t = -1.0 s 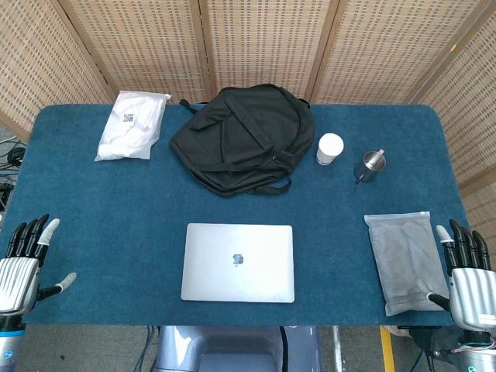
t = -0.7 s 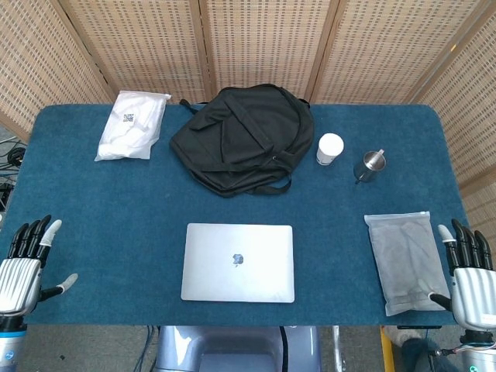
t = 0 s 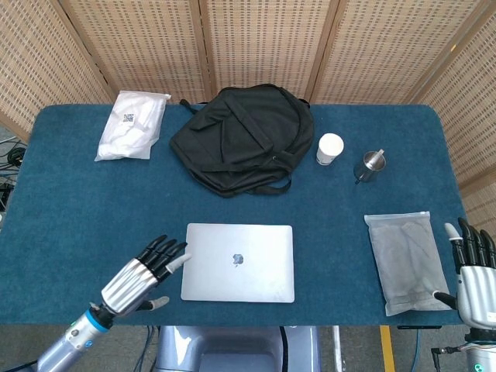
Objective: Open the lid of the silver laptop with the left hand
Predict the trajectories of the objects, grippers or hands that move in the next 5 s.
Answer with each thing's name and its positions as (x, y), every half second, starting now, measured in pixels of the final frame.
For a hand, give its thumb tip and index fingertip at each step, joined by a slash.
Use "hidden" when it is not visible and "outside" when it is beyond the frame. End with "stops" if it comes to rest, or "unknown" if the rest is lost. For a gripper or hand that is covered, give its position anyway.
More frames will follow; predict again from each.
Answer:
silver laptop: (238, 263) (238, 263) (238, 263) (239, 262) (241, 259) (242, 248) (244, 235) (246, 232) (245, 234) stops
left hand: (167, 299)/(190, 256) (207, 306)/(241, 270) (223, 309)/(259, 276) (228, 306)/(263, 274) (235, 301)/(266, 272) (236, 286)/(264, 258) (239, 263)/(263, 230) (240, 246)/(263, 207) (234, 236)/(255, 195) (230, 231)/(250, 191) (228, 231)/(248, 190)
right hand: (424, 280)/(446, 225) (426, 280)/(449, 224) (428, 279)/(452, 224) (429, 279)/(453, 224) (429, 279)/(452, 224) (427, 279)/(450, 224) (410, 286)/(421, 231) (372, 283)/(360, 245) (333, 273)/(315, 257) (308, 278)/(289, 266) (296, 284)/(277, 274)

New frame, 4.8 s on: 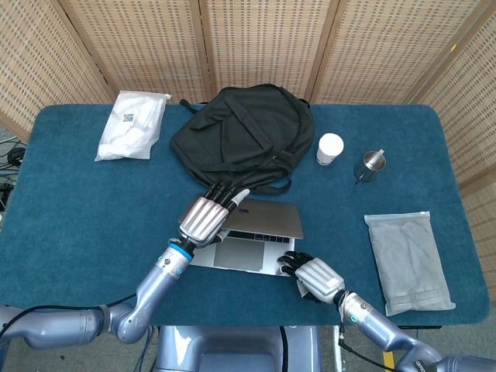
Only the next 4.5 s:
silver laptop: (242, 235) (242, 235) (241, 234) (243, 225) (244, 217) (244, 213) stops
left hand: (229, 231)/(249, 191) (227, 230)/(248, 189) (228, 208)/(243, 168) (217, 185)/(228, 146) (210, 169)/(217, 130) (208, 162)/(214, 123) (208, 160)/(216, 120) (184, 153)/(191, 106) (103, 188)/(95, 136) (57, 261)/(25, 205)
right hand: (298, 282)/(278, 270) (295, 287)/(277, 277) (295, 288)/(277, 278) (295, 286)/(277, 276) (296, 285)/(278, 275) (297, 284)/(279, 275) (298, 280)/(280, 269) (324, 249)/(302, 230) (412, 219)/(395, 191) (408, 263)/(432, 208)

